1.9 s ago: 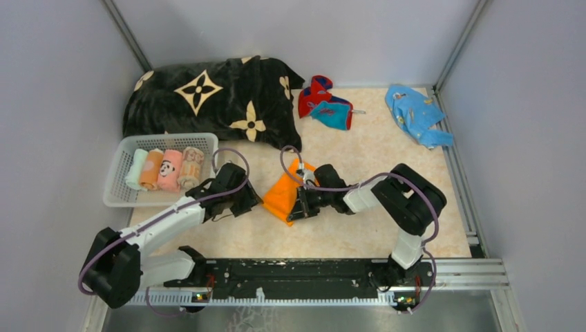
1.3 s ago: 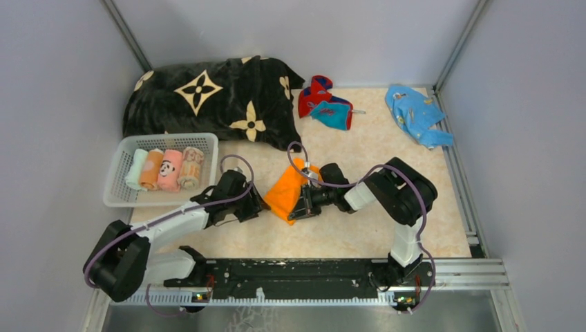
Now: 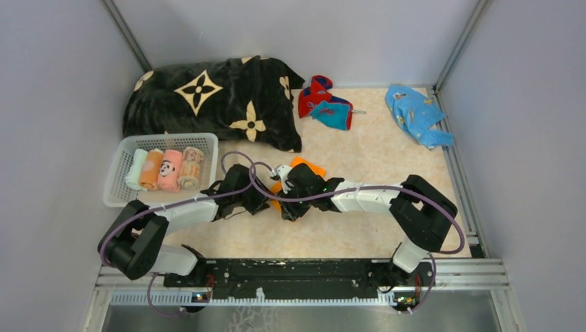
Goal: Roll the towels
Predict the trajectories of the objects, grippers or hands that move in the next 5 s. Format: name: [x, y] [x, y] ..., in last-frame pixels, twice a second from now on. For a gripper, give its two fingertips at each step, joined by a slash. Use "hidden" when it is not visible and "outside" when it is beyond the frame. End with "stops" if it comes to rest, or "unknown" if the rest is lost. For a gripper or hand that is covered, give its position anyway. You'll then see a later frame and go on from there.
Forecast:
robot's left gripper: [268, 206]/[276, 198] [268, 207]/[275, 200] [265, 211]/[271, 203] [261, 210]/[271, 200] [266, 205]/[276, 194] [271, 200]/[273, 198] [256, 206]/[266, 196] [252, 215]/[264, 206] [263, 214]/[274, 205] [268, 210]/[274, 203] [270, 208]/[276, 201]
robot's right gripper: [282, 217]/[288, 211] [284, 213]/[289, 207] [283, 213]/[289, 205] [287, 208]/[289, 205] [286, 208]/[288, 206] [286, 209]/[288, 206] [283, 217]/[284, 215] [285, 216]/[286, 216] [286, 212]/[287, 213] [288, 206]/[293, 206] [279, 211]/[285, 202]

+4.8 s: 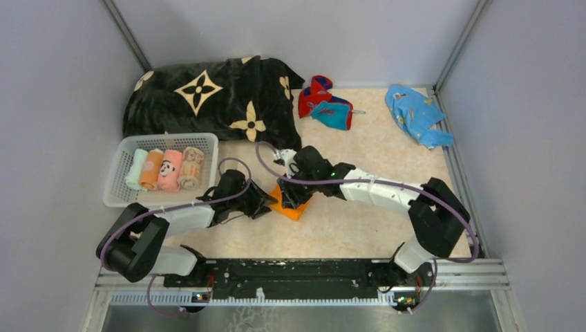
plain orange towel: [293, 193] [293, 192] [291, 190] [290, 188] [287, 193] [286, 194] [287, 194] [285, 194] [286, 192] [285, 193] [281, 197]
robot's left gripper: [270, 208]/[276, 201] [270, 208]/[276, 201] [269, 208]/[275, 200] [262, 208]/[270, 198] [250, 205]/[262, 195] [261, 210]/[272, 201] [265, 205]/[273, 198] [267, 203]/[275, 195] [268, 202]/[276, 193] [257, 200]/[268, 189] [258, 208]/[269, 198]
robot's right gripper: [283, 205]/[289, 199] [281, 215]/[287, 206] [285, 216]/[290, 207] [288, 207]/[289, 205] [281, 211]/[283, 209] [282, 208]/[283, 209] [286, 200]/[293, 198] [282, 213]/[288, 203] [286, 208]/[291, 199] [285, 205]/[289, 200] [279, 210]/[282, 210]

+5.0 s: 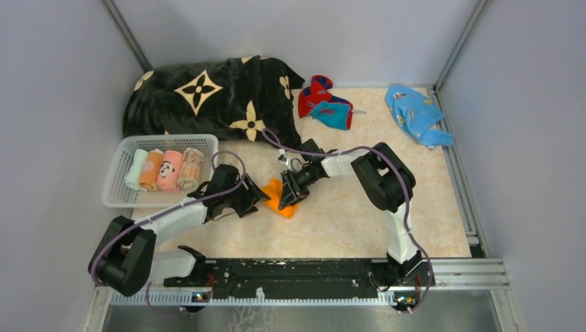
plain orange towel: [281, 197] [283, 196] [279, 197] [277, 195] [276, 197] [275, 201] [275, 204] [276, 202] [270, 188] [237, 162] [207, 148]
robot's left gripper: [258, 208]/[269, 198] [264, 203]/[273, 194] [264, 203]/[273, 194] [265, 202]/[275, 192] [256, 201]/[267, 190] [265, 206]/[275, 196] [267, 207]/[276, 198] [275, 203]/[279, 198] [275, 195]/[278, 192] [234, 145]/[238, 144] [204, 153]/[208, 152]
robot's right gripper: [279, 210]/[282, 210] [283, 204]/[291, 199] [279, 211]/[286, 199] [282, 208]/[287, 200] [281, 203]/[284, 199] [275, 207]/[278, 206] [276, 211]/[278, 213] [276, 210]/[278, 212] [281, 206]/[289, 208] [300, 196]/[312, 192] [303, 200]/[316, 193]

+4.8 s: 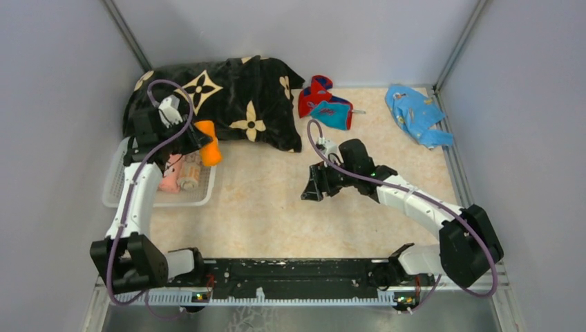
plain orange towel: [208, 143] [206, 154] [204, 164] [205, 167] stops
red and blue patterned towel: [324, 104] [324, 104] [324, 104] [324, 104] [324, 104] [324, 104] [324, 104] [324, 104] [329, 114] [333, 148] [327, 185]
robot's left gripper: [207, 140]/[211, 139] [205, 156]/[208, 154] [205, 163]/[209, 161] [207, 168]/[211, 167] [204, 168]/[213, 167] [202, 164]/[216, 162] [189, 145]/[212, 142] [201, 155]/[223, 153] [212, 155]/[232, 156] [243, 165]/[258, 168] [259, 184]/[274, 186]
robot's right gripper: [302, 196]/[313, 190] [303, 200]/[315, 193] [302, 202]/[314, 193] [302, 201]/[314, 193] [303, 199]/[316, 191] [307, 194]/[322, 185] [315, 156]/[341, 148] [342, 119]/[362, 124] [341, 120]/[341, 120] [326, 170]/[327, 170] [292, 207]/[302, 200]

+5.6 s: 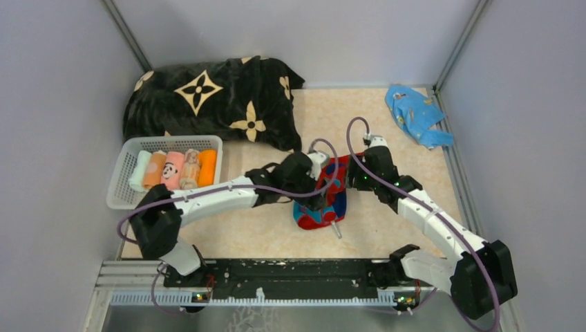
red and blue patterned towel: [326, 191] [326, 191] [327, 190] [325, 187] [321, 188] [309, 184] [310, 180] [300, 186] [293, 191] [300, 189] [310, 187]
robot's left gripper: [311, 194]/[326, 204] [321, 213]/[327, 219] [317, 219]/[326, 228] [312, 217]/[313, 218] [293, 211]/[293, 211] [277, 204]/[277, 205] [270, 190]/[274, 191] [272, 193]/[290, 203] [256, 196]/[276, 198] [258, 204]/[277, 207] [278, 200]/[296, 205]
robot's right gripper: [345, 178]/[361, 179] [354, 182]/[370, 186] [354, 181]/[371, 185] [348, 181]/[364, 184] [336, 176]/[352, 180] [337, 163]/[346, 167] [367, 152]/[374, 158] [344, 156]/[356, 160] [294, 192]/[305, 190] [308, 195]/[320, 197] [327, 187]/[340, 191]

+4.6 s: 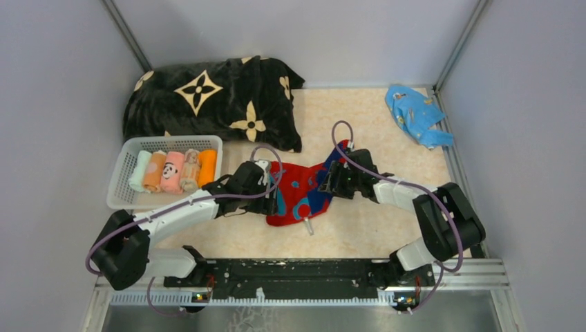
red and blue patterned towel: [305, 188] [311, 187] [311, 187] [311, 187] [307, 177] [307, 181] [307, 179] [309, 168] [304, 166] [295, 173] [303, 160]
robot's left gripper: [259, 205]/[278, 209] [289, 198]/[306, 205] [296, 203]/[304, 208] [292, 202]/[292, 202] [254, 193]/[254, 193] [263, 193]/[263, 193] [256, 181]/[256, 181] [252, 134]/[252, 134] [251, 165]/[251, 165] [247, 169]/[247, 169] [242, 153]/[242, 153]
robot's right gripper: [320, 189]/[332, 193] [327, 187]/[340, 191] [327, 187]/[340, 191] [327, 187]/[340, 191] [336, 183]/[350, 187] [343, 186]/[355, 189] [337, 179]/[337, 179] [360, 115]/[369, 116] [348, 173]/[359, 174] [320, 173]/[330, 176] [341, 153]/[341, 153]

